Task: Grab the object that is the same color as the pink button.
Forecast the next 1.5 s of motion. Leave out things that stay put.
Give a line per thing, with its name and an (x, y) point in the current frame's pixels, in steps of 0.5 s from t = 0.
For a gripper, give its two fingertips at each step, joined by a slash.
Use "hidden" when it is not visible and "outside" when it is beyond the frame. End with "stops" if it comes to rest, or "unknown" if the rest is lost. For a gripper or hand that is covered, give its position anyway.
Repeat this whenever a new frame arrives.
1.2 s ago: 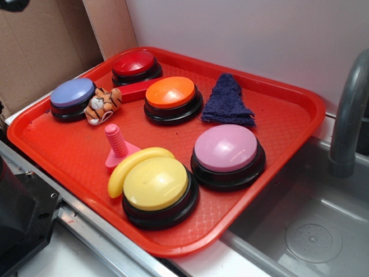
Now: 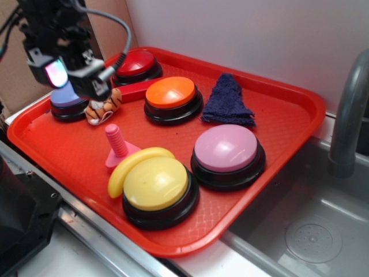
robot's right gripper: (66, 88)/(101, 97) (94, 123)/(131, 132) (105, 138)/(140, 148) (111, 143)/(132, 148)

